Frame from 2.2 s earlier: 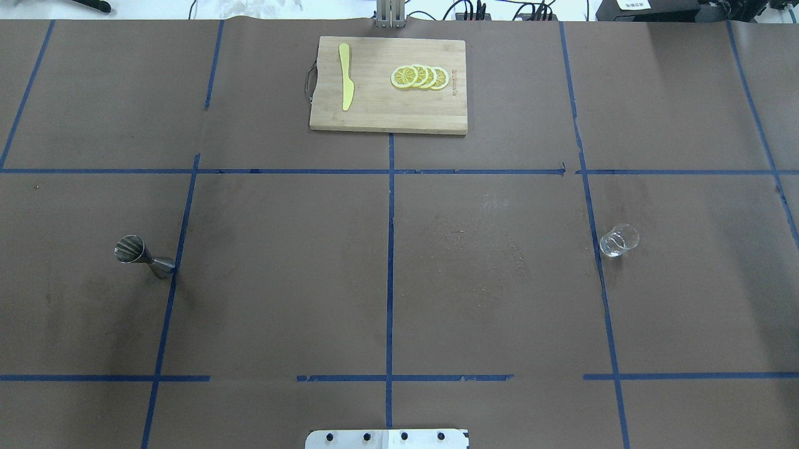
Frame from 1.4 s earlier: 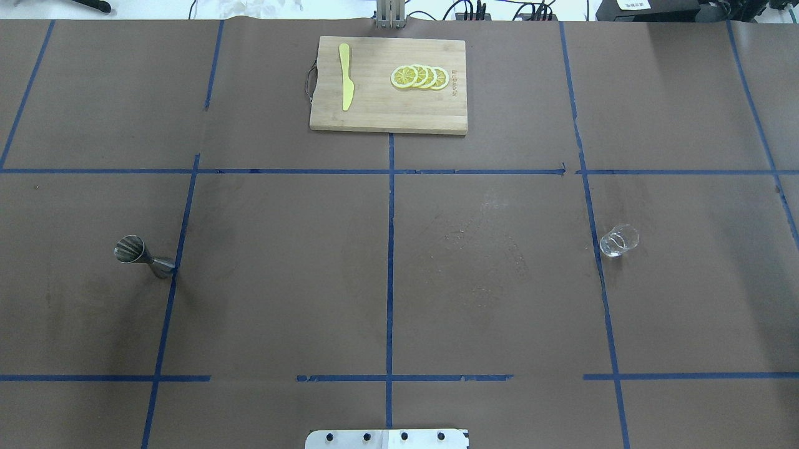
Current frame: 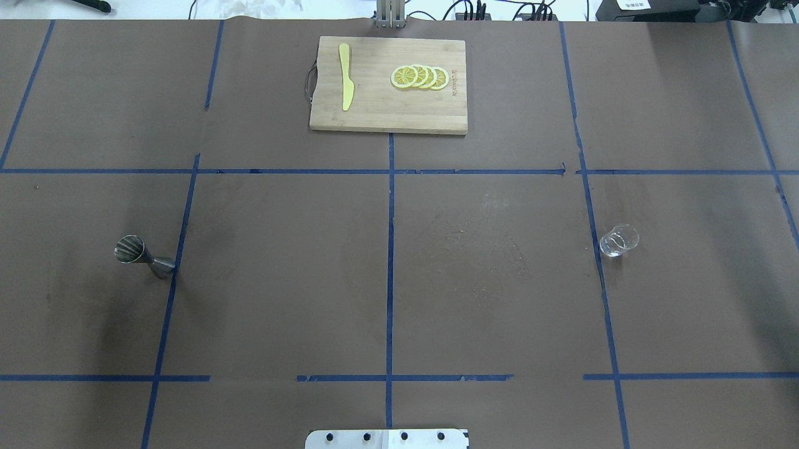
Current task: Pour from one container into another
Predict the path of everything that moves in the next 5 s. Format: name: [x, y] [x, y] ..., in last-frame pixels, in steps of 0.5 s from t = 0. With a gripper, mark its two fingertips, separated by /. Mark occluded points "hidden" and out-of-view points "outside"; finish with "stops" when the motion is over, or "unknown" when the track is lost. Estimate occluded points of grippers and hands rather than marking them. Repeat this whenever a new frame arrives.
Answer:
robot's left gripper: outside outside outside [2, 109]/[42, 132] [25, 138]/[66, 159] [46, 169]/[91, 186] [76, 222]/[123, 234] [101, 242]/[148, 253] [105, 247]/[152, 258] [118, 252]/[164, 263] [119, 254]/[164, 265]

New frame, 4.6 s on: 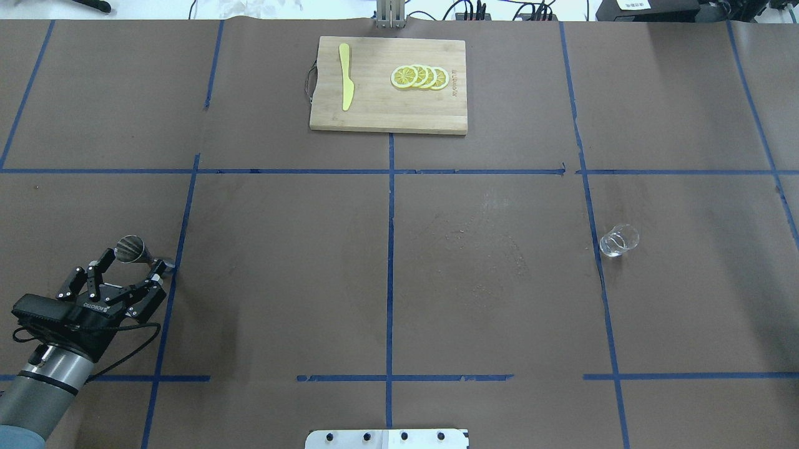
steel double-cone jigger: [145, 257] [145, 257] [145, 257] [145, 257] [145, 257] [145, 257] [142, 256] [139, 254] [139, 250] [144, 238] [196, 203]
robot's left gripper: [118, 253]/[165, 263] [118, 255]/[164, 266] [126, 259]/[169, 271] [137, 261]/[175, 272] [141, 258]/[171, 267] [136, 250]/[167, 259] [138, 250]/[166, 257] [147, 251]/[157, 254] [146, 249]/[155, 252] [154, 233]/[163, 240] [210, 201]/[216, 211]

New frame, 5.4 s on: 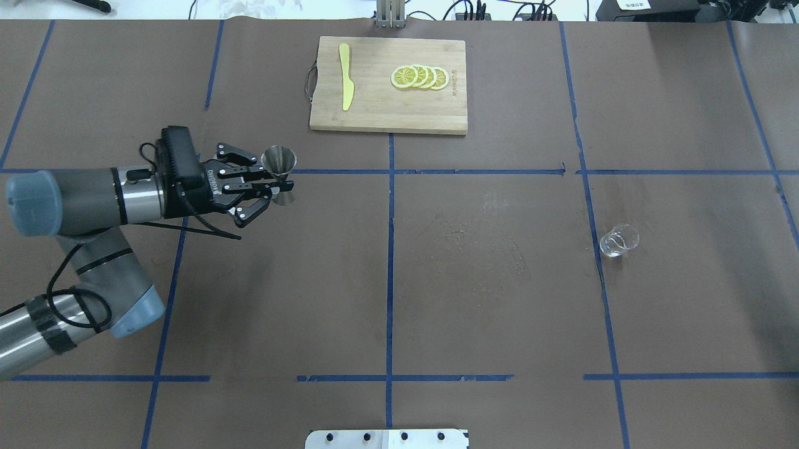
steel double-cone jigger: [280, 173] [357, 154] [392, 161] [386, 157] [382, 156] [379, 155] [377, 155] [376, 155] [373, 156] stops
robot's left gripper: [293, 175]/[297, 185] [365, 158]/[369, 168] [397, 167]/[400, 177] [390, 161]/[391, 172] [385, 159]/[386, 170] [383, 158]/[385, 169] [380, 158]/[382, 169] [379, 159]/[381, 170] [378, 160]/[379, 171] stops
robot's right gripper: outside outside outside outside [785, 158]/outside [678, 191]/[735, 199] [623, 211]/[678, 221] [606, 227]/[659, 238] [600, 239]/[651, 249] [601, 246]/[651, 254] [600, 251]/[650, 259]

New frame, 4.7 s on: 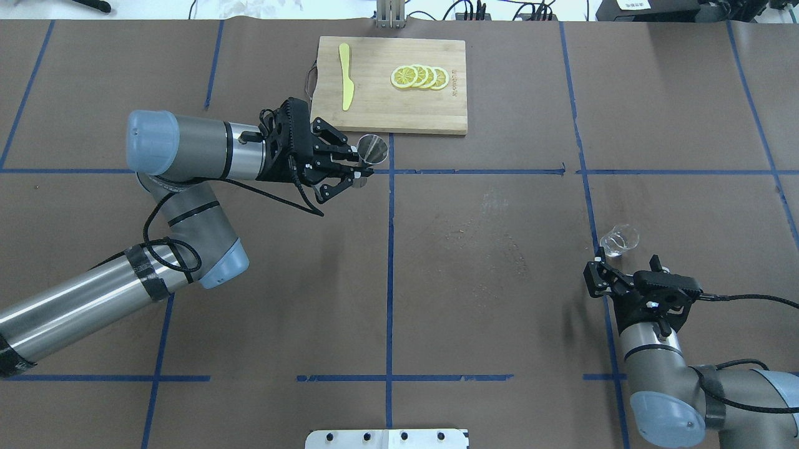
small clear glass cup: [619, 241] [619, 241] [619, 241] [619, 241] [621, 240] [622, 238] [623, 238] [625, 239] [628, 239] [628, 235] [619, 222]
robot's right gripper: [601, 249]/[651, 257] [596, 251]/[644, 259] [593, 251]/[641, 258] [597, 247]/[646, 254] [607, 236]/[655, 244] [605, 233]/[650, 242] [604, 233]/[648, 242] [607, 235]/[648, 242] [610, 235]/[646, 241] [610, 232]/[636, 236] [599, 211]/[626, 214]

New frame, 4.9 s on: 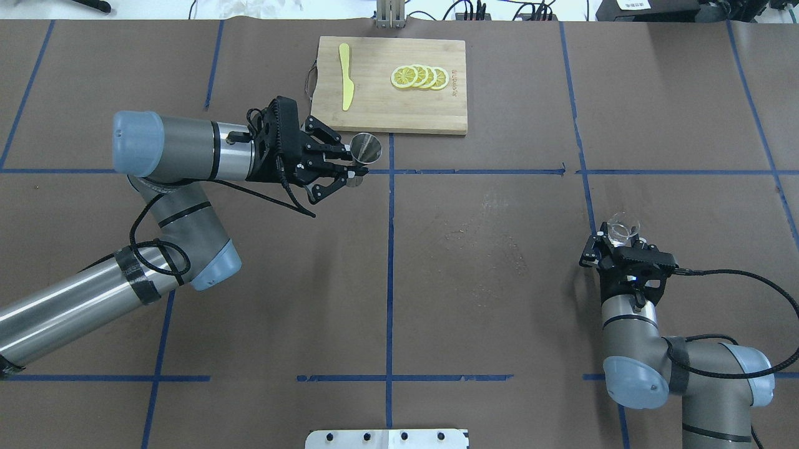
small clear glass cup: [622, 229] [612, 197] [587, 165] [536, 136] [492, 116] [476, 109] [472, 110] [463, 112] [443, 116] [423, 120] [407, 123]
robot's right gripper: [603, 217]/[629, 221] [592, 191]/[619, 189] [574, 168]/[601, 161] [523, 143]/[550, 133] [476, 122]/[504, 110] [464, 116]/[493, 104] [464, 115]/[493, 103] [448, 121]/[477, 108] [422, 127]/[452, 113] [404, 134]/[433, 118] [397, 133]/[422, 115]

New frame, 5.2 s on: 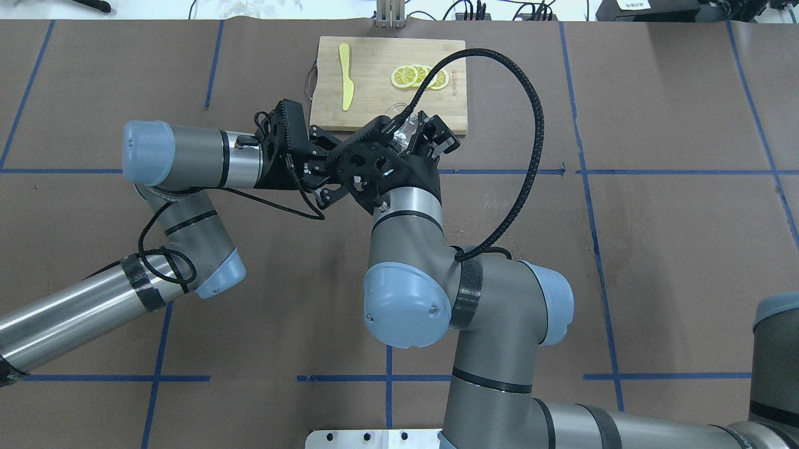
robot's right gripper: [395, 133]/[420, 115] [389, 130]/[412, 111] [394, 126]/[416, 106] [395, 127]/[413, 105] [396, 128]/[410, 104] [397, 128]/[409, 103] stops

